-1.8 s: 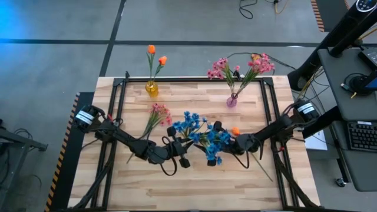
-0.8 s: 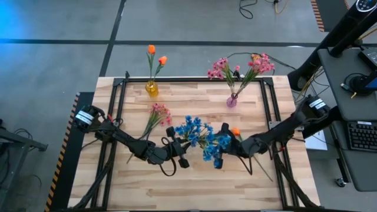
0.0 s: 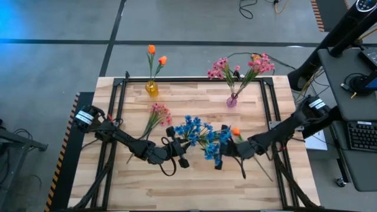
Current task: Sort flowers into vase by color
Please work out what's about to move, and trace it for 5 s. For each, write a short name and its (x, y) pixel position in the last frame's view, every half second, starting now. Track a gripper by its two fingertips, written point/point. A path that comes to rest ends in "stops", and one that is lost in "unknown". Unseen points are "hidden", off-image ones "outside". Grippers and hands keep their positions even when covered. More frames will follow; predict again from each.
robot's left gripper: (195, 139)/(195, 139) (195, 139)/(195, 139) (195, 139)/(195, 139) (194, 138)/(195, 139) (192, 140)/(194, 145) (193, 140)/(195, 147) (192, 144)/(194, 151) (187, 149)/(190, 156) (175, 153)/(176, 157) (177, 148)/(177, 148) (179, 145)/(179, 145)
robot's right gripper: (201, 148)/(203, 140) (197, 146)/(199, 138) (196, 143)/(197, 138) (196, 140)/(196, 138) (196, 139)/(196, 138) (196, 139)/(196, 138) (196, 139)/(196, 138) (196, 139)/(196, 138) (196, 140)/(196, 139) stops

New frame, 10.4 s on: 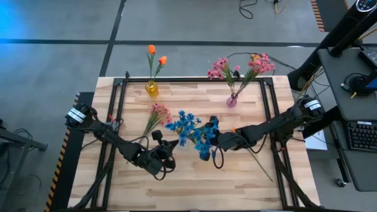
blue flower bunch: (197, 140) (197, 140) (197, 140) (193, 138) (189, 136) (186, 136) (186, 138) (186, 139) (187, 140) stops
robot's left gripper: (179, 141)/(179, 141) (178, 140)/(178, 140) (178, 140)/(178, 140) (178, 140)/(178, 140) (178, 139)/(178, 139) (178, 139)/(178, 139) (178, 139)/(178, 139) (178, 139)/(179, 139) (175, 142)/(175, 142) (147, 147)/(147, 147) (142, 148)/(142, 148)
robot's right gripper: (190, 139)/(193, 131) (188, 140)/(191, 132) (188, 137)/(190, 133) (187, 135)/(187, 134) (184, 136)/(184, 136) (183, 137)/(183, 137) (183, 139)/(184, 135) (186, 144)/(188, 136) (192, 147)/(194, 139) (207, 151)/(208, 143) (215, 147)/(216, 139)

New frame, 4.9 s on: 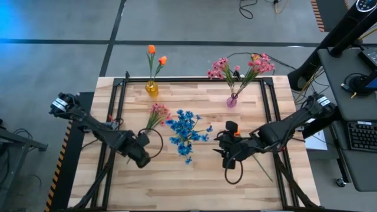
orange tulip: (249, 149) (249, 149) (249, 149) (249, 149) (249, 149) (246, 149) (238, 149) (237, 173) (220, 193) (194, 200) (192, 198)
robot's left gripper: (142, 150)/(142, 150) (144, 141)/(144, 141) (146, 139)/(146, 139) (157, 137)/(157, 137) (157, 135)/(157, 135) (158, 135)/(158, 135) (157, 143)/(159, 148) (165, 157)/(166, 164) (178, 176)/(178, 184) (189, 187)/(189, 198) (191, 188)/(191, 192)
robot's right gripper: (213, 149)/(214, 141) (222, 140)/(223, 133) (243, 145)/(246, 141) (242, 145)/(247, 141) (240, 146)/(244, 142) (240, 143)/(241, 143) (232, 140)/(232, 140) (234, 174)/(234, 174) (218, 193)/(218, 193) (194, 199)/(194, 199) (191, 199)/(191, 199)

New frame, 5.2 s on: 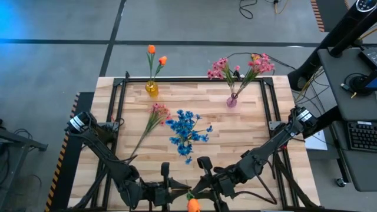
orange tulip: (191, 197) (193, 187) (172, 150) (151, 104) (146, 78) (146, 64) (148, 61) (147, 62) (145, 65) (145, 67) (146, 73)
robot's left gripper: (191, 190)/(191, 190) (189, 184)/(189, 184) (170, 148)/(170, 148) (154, 108)/(154, 108) (148, 80)/(148, 80) (148, 68)/(148, 68) (150, 68)/(150, 68) (148, 69)/(148, 69) (147, 71)/(147, 71) (147, 71)/(147, 71) (146, 73)/(149, 74)
robot's right gripper: (190, 198)/(190, 197) (193, 189)/(191, 179) (208, 179)/(205, 168) (210, 171)/(208, 162) (216, 161)/(215, 153) (215, 160)/(214, 152) (212, 159)/(212, 151) stops

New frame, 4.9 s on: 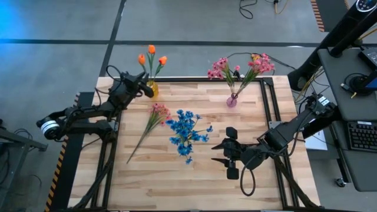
orange tulip: (145, 72) (149, 75) (146, 77) (142, 80) stops
robot's left gripper: (146, 72)/(148, 74) (146, 72)/(151, 75) (145, 71)/(151, 74) (138, 74)/(145, 77) (133, 77)/(141, 81) (134, 88)/(142, 94) (133, 115)/(139, 120) (136, 129)/(143, 135) (137, 136)/(145, 141) (140, 138)/(145, 142) (143, 140)/(144, 141)

